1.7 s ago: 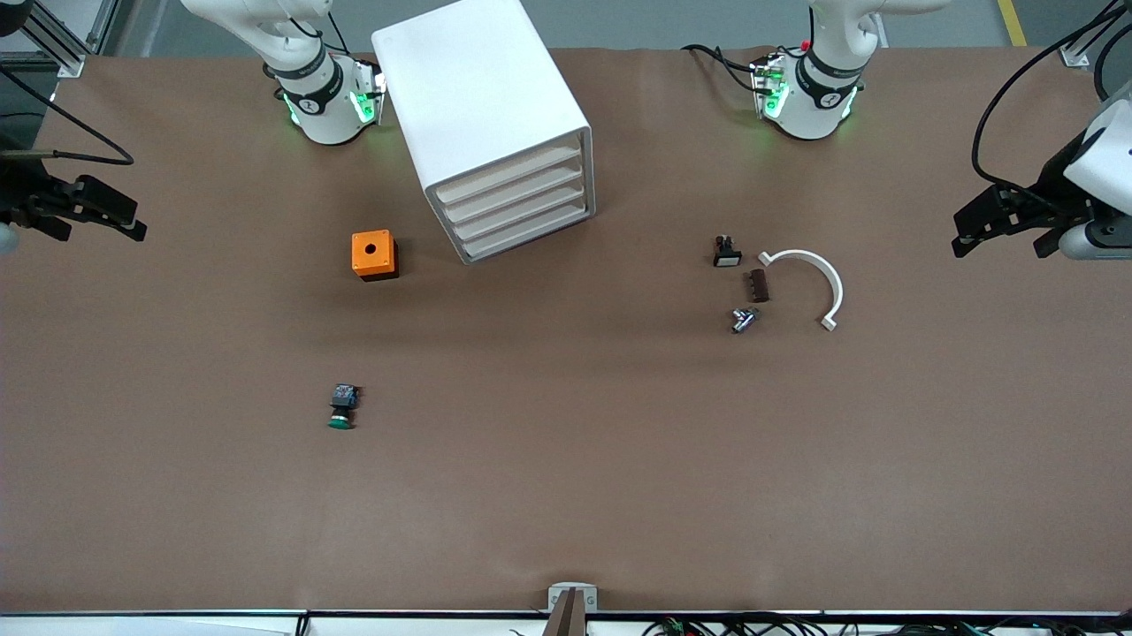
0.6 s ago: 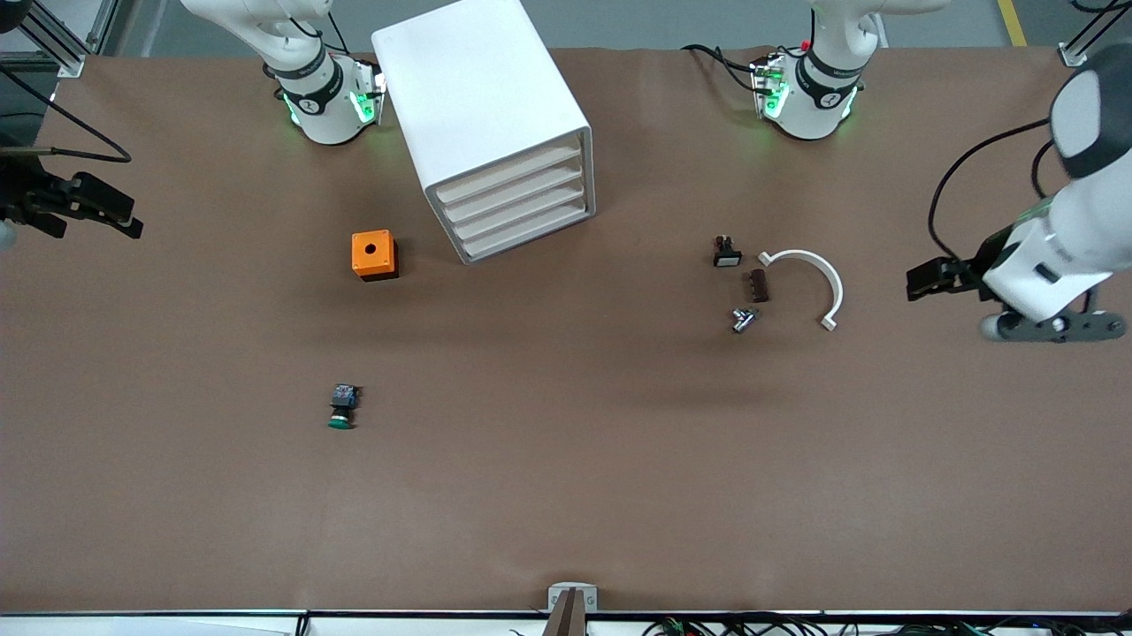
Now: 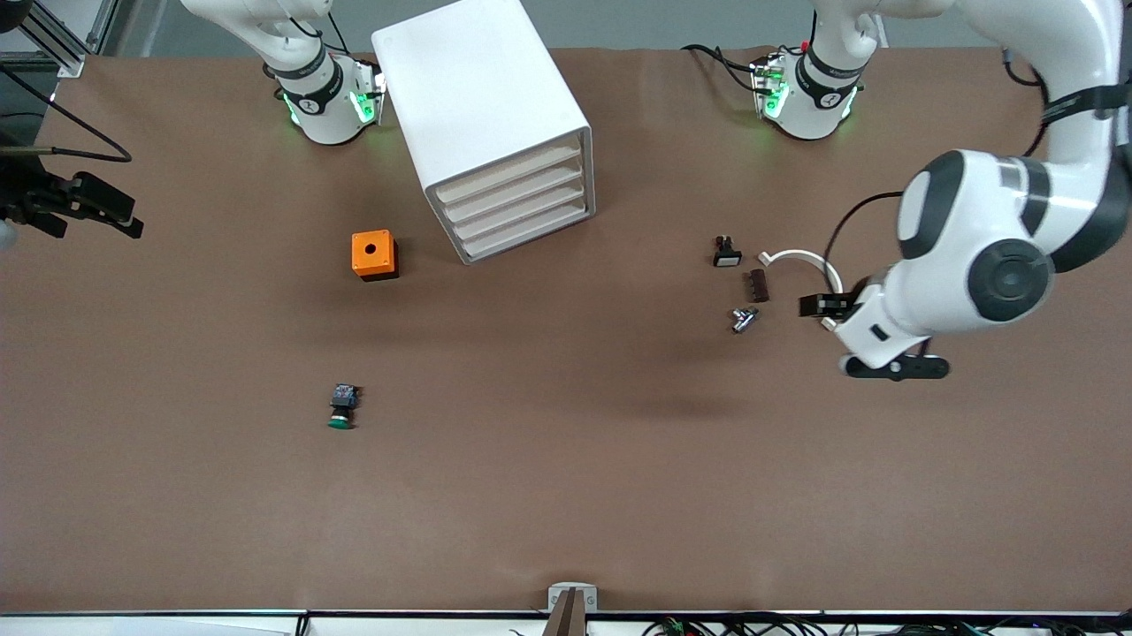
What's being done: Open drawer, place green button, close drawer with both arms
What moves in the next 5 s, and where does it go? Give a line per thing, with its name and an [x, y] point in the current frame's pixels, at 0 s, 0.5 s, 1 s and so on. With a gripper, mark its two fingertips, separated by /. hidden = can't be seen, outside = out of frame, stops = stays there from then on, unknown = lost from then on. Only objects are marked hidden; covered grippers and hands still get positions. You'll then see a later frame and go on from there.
white drawer: [499, 171] [499, 171] [499, 171] [499, 171] [499, 171] [499, 171] [499, 171] [499, 171] [503, 181] [516, 206] [528, 231]
robot's left gripper: [809, 311]/[867, 311] [663, 302]/[708, 275] [585, 303]/[610, 259] [554, 285]/[560, 242] [549, 244]/[549, 210] [549, 216]/[547, 195] [541, 197]/[540, 186] [541, 192]/[540, 188] [546, 210]/[545, 206] [563, 250]/[563, 246] [573, 269]/[573, 263]
robot's right gripper: [67, 231]/[137, 231] [67, 231]/[137, 232] [65, 231]/[136, 232] [67, 232]/[137, 232] [67, 232]/[137, 232] [67, 232]/[137, 232] [74, 244]/[142, 246] [103, 277]/[166, 279] [117, 302]/[177, 305] [182, 339]/[237, 347] [248, 376]/[298, 382]

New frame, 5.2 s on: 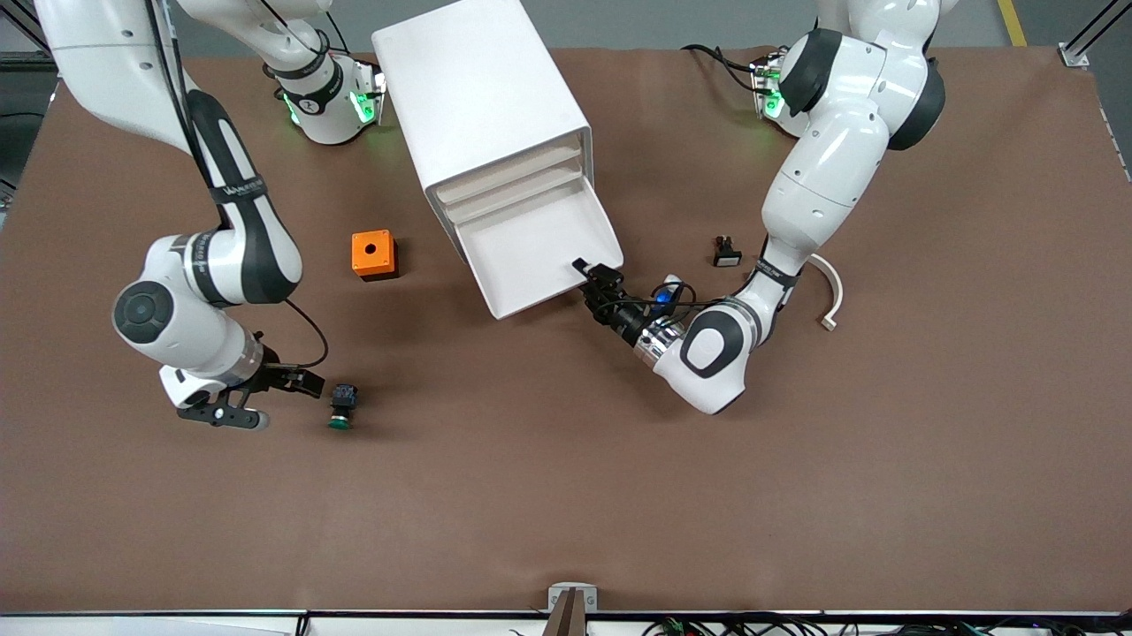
green push button: [343, 406] [343, 406] [343, 406] [363, 389] [408, 352] [452, 313] [508, 265] [547, 242] [559, 246] stops
robot's left gripper: [572, 275]/[574, 262] [572, 307]/[594, 267] [587, 331]/[617, 292] [599, 353]/[635, 322] [614, 369]/[653, 344] [620, 372]/[662, 348] [613, 367]/[658, 347] [616, 372]/[661, 352] [605, 381]/[649, 359] [602, 387]/[645, 362] [578, 368]/[621, 345]
robot's right gripper: [267, 386]/[314, 393] [307, 391]/[351, 399] [323, 391]/[360, 398] [334, 390]/[353, 394] [352, 353]/[372, 362] [459, 291]/[476, 305] [515, 240]/[529, 255] [552, 224]/[565, 240] [564, 230]/[580, 251] [503, 254]/[543, 284] [308, 307]/[365, 321]

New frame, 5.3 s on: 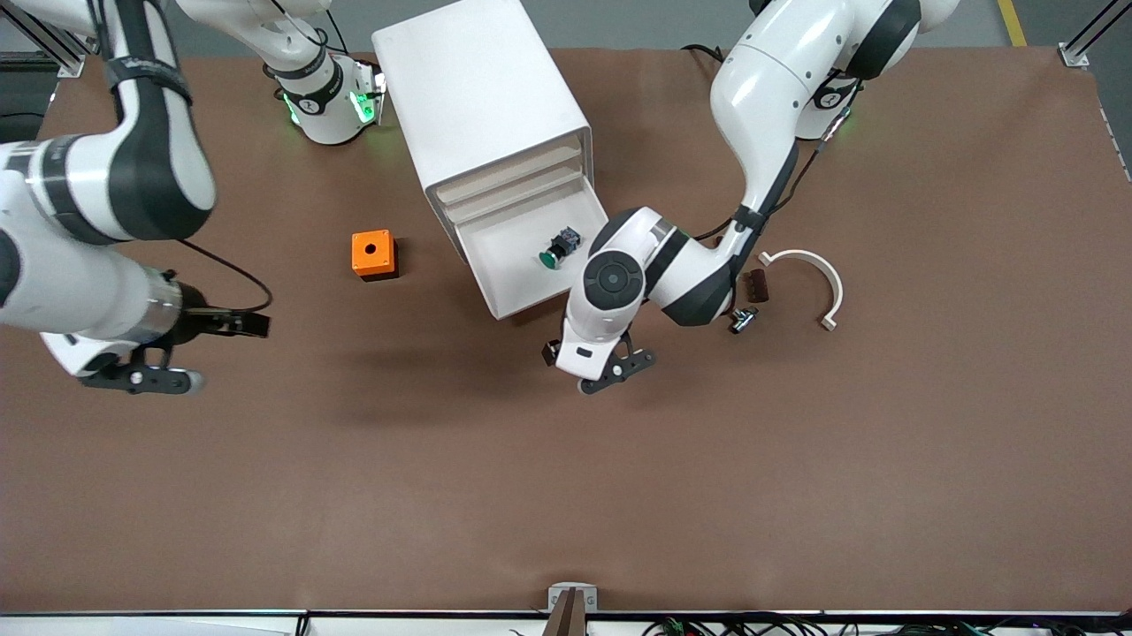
white drawer: [534, 242] [534, 242] [528, 229] [511, 198] [501, 177] stops
robot's left gripper: [560, 358]/[603, 338] [540, 339]/[582, 320] [533, 307]/[574, 289] [517, 269]/[556, 249] [504, 249]/[541, 227] [500, 242]/[536, 218] [496, 247]/[533, 222] [502, 274]/[545, 243] [606, 239]/[661, 211] [796, 217]/[857, 199] [904, 201]/[972, 195]
robot's right gripper: [204, 325]/[265, 330] [111, 314]/[176, 311] [104, 303]/[169, 304] [115, 306]/[181, 307] [94, 299]/[163, 300] [80, 277]/[151, 279] [83, 262]/[153, 264] [90, 253]/[161, 253] [91, 240]/[161, 240] [83, 240]/[154, 240] [80, 240]/[151, 240]

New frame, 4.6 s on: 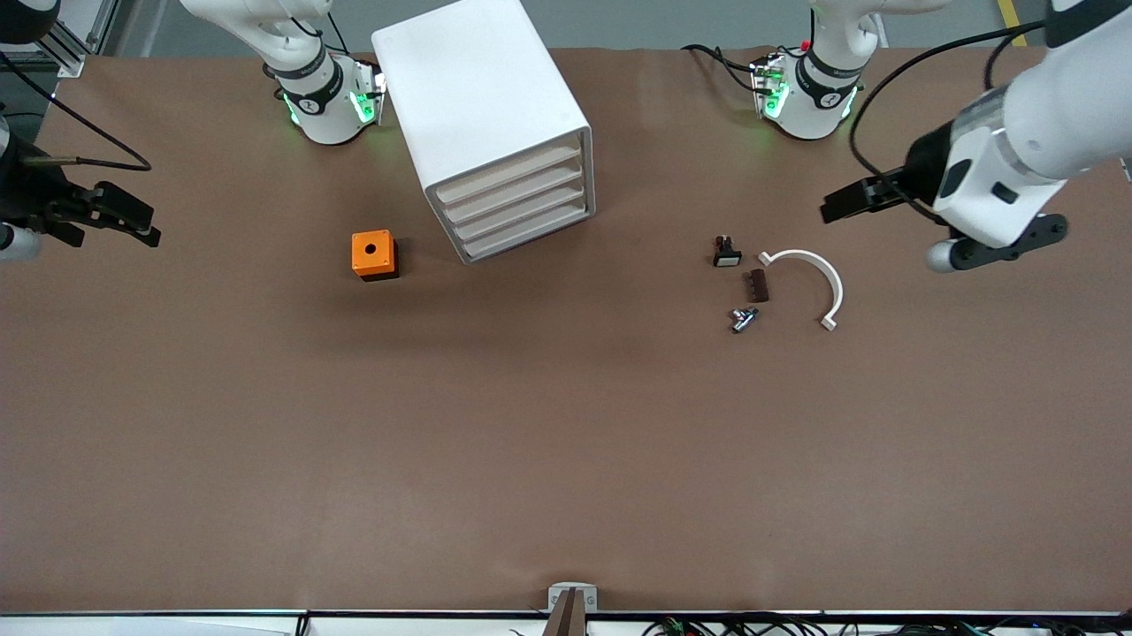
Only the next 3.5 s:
robot's left gripper: [824, 215]/[886, 198] [919, 199]/[987, 193] [923, 221]/[986, 215] [966, 222]/[1033, 217] [970, 202]/[1040, 197] [969, 203]/[1040, 198] [971, 210]/[1042, 205] [963, 236]/[1034, 232]

